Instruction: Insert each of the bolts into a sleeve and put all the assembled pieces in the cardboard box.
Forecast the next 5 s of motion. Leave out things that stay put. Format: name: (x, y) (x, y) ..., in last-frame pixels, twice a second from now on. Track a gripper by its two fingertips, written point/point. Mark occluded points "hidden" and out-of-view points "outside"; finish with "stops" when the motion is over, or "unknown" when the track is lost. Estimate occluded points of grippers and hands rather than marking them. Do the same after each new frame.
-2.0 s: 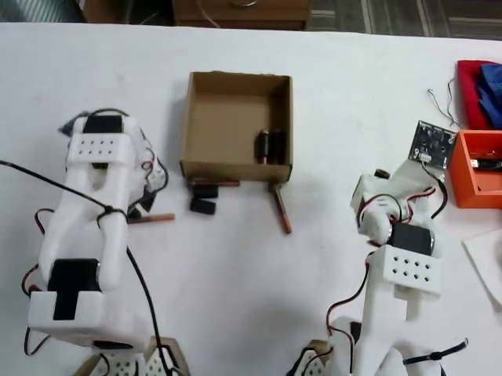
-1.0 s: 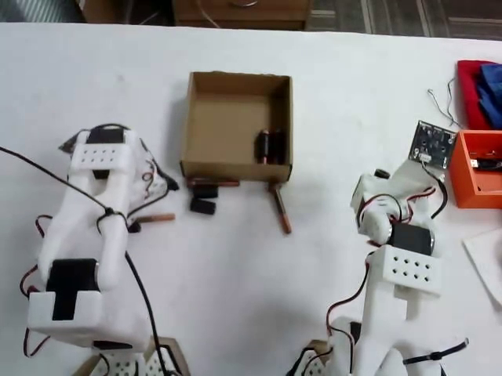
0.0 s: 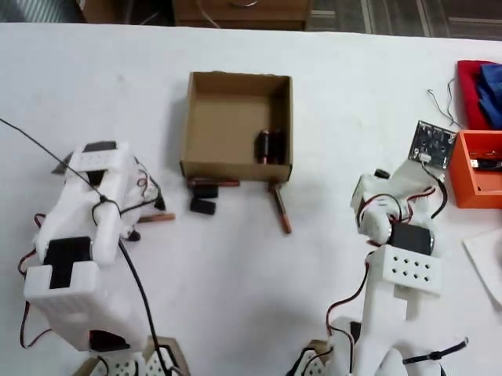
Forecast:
copper bolt: (150, 219) (141, 211) (135, 205) (138, 201) (134, 188) (130, 175) (147, 154) (196, 120) (245, 87) (274, 89) (276, 92)
black sleeve: (381, 176) (381, 176) (381, 176) (381, 177) (382, 178) (383, 179) (369, 177) (332, 169) (295, 161) hidden hidden
left gripper: (134, 237)/(162, 208) (131, 217)/(151, 204) (129, 200)/(142, 201) (131, 196)/(145, 197) (127, 181)/(141, 182) (124, 166)/(138, 167) (140, 144)/(156, 145) (187, 112)/(206, 115) (235, 80)/(255, 85) (264, 82)/(284, 89) (267, 86)/(286, 93)
right gripper: (373, 178)/(389, 182) (373, 178)/(389, 182) (373, 178)/(389, 182) (373, 178)/(389, 182) (373, 178)/(390, 183) (373, 179)/(391, 185) (359, 177)/(378, 182) (321, 170)/(342, 172) (284, 163)/(305, 163) (276, 159)/(297, 157) (275, 161)/(296, 160)

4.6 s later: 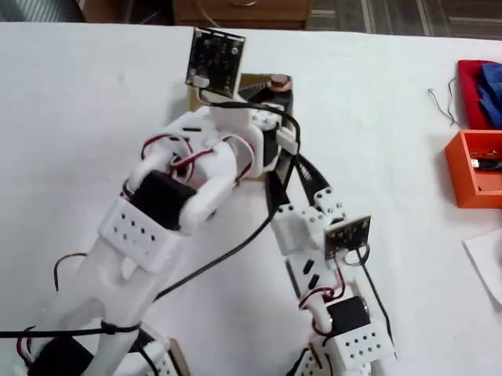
copper bolt: (278, 91) (276, 93) (273, 94) (251, 96) (223, 98) (256, 103) (263, 103) (266, 102) (269, 101) (272, 101) (274, 101)
black sleeve: hidden hidden (283, 162) (279, 164) (273, 166) (273, 165) hidden hidden hidden hidden hidden
left gripper: (269, 84)/(289, 91) (266, 86)/(286, 93) (263, 88)/(283, 95) (240, 90)/(260, 97) (211, 92)/(233, 98) (245, 98)/(266, 104) (252, 98)/(273, 104) (255, 96)/(276, 103) (259, 94)/(279, 102) (261, 94)/(281, 102) (263, 94)/(283, 102)
right gripper: (276, 158)/(297, 157) (275, 161)/(296, 160) (274, 165)/(294, 164) (269, 167)/(289, 165) (264, 169)/(284, 167) (264, 168)/(284, 166) (260, 158)/(279, 154) (260, 154)/(278, 150) stops

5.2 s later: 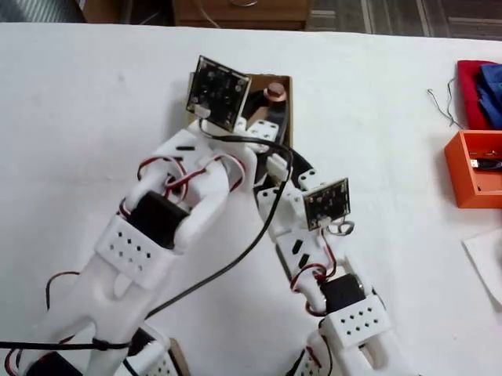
copper bolt: (275, 101) (266, 109) (260, 118) (263, 130) (266, 142) (273, 117) (273, 97) (258, 119) (247, 133) (247, 139) (247, 144)
black sleeve: hidden hidden (265, 142) (266, 145) (267, 148) (273, 118) (278, 86) hidden hidden hidden hidden
left gripper: (264, 94)/(284, 102) (256, 104)/(276, 111) (247, 113)/(267, 120) (241, 121)/(259, 128) (235, 128)/(250, 136) (167, 177)/(186, 181) (97, 222)/(122, 220) (96, 219)/(120, 217) (101, 219)/(125, 217) stops
right gripper: (261, 152)/(281, 146) (259, 148)/(278, 142) (257, 144)/(275, 139) (257, 146)/(276, 141) (258, 147)/(277, 143) (264, 118)/(283, 115) (264, 97)/(283, 95) (250, 117)/(267, 115) (239, 131)/(256, 128) (239, 138)/(256, 136) (238, 142)/(257, 141)

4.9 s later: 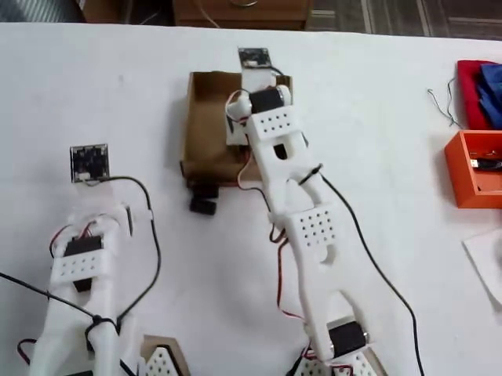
left gripper: (104, 219)/(128, 217) (104, 219)/(128, 217) (104, 219)/(128, 217) (104, 219)/(128, 217) (93, 222)/(116, 217) (77, 225)/(99, 216) (70, 227)/(92, 218) stops
right gripper: (238, 143)/(256, 142) (238, 138)/(258, 136) (238, 132)/(260, 129) (238, 122)/(262, 119) (224, 143)/(244, 135) (195, 210)/(211, 195) (193, 220)/(209, 203) (192, 216)/(208, 199) (194, 213)/(210, 197) (197, 212)/(212, 197) (195, 216)/(206, 200)

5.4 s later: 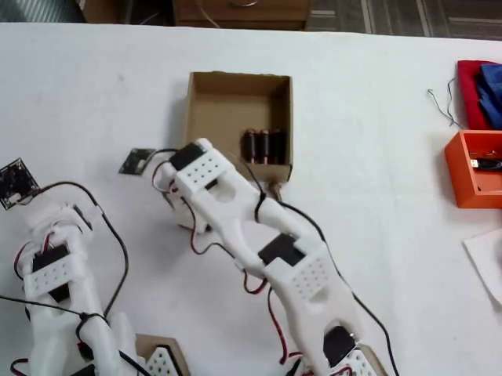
black sleeve: hidden hidden hidden hidden hidden (260, 170) (296, 161) (360, 160) (385, 165) (375, 168) (368, 169)
left gripper: (68, 228)/(90, 219) (68, 228)/(90, 219) (68, 228)/(90, 219) (68, 228)/(90, 219) (69, 228)/(91, 219) (59, 225)/(82, 218) (51, 217)/(75, 215) (144, 197)/(166, 201) (230, 192)/(250, 196) (267, 197)/(287, 201) (274, 199)/(294, 201)
right gripper: (197, 215)/(206, 200) (203, 229)/(214, 215) (210, 238)/(221, 225) (210, 233)/(221, 220) (233, 211)/(246, 199) (252, 188)/(268, 176) (288, 173)/(306, 163) (348, 167)/(370, 166) (372, 168)/(395, 171) (362, 171)/(386, 175) (355, 172)/(379, 176)

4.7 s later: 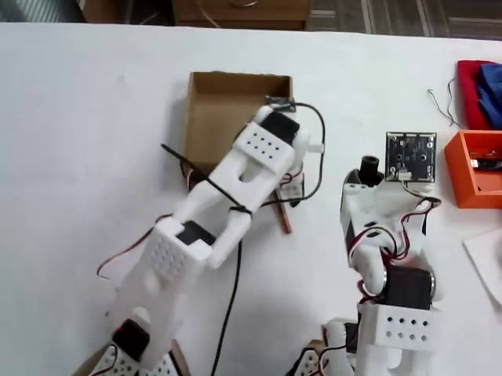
copper bolt: (281, 208) (281, 208) (281, 208) (278, 209) (274, 211) (258, 207) (222, 184) (169, 200) (125, 220) stops
left gripper: (275, 199)/(295, 204) (273, 200)/(294, 199) (272, 203)/(291, 198) (269, 206)/(285, 201) (265, 207)/(279, 203) (251, 199)/(264, 197) (216, 172)/(230, 173) (165, 188)/(178, 190) (121, 210)/(134, 212) stops

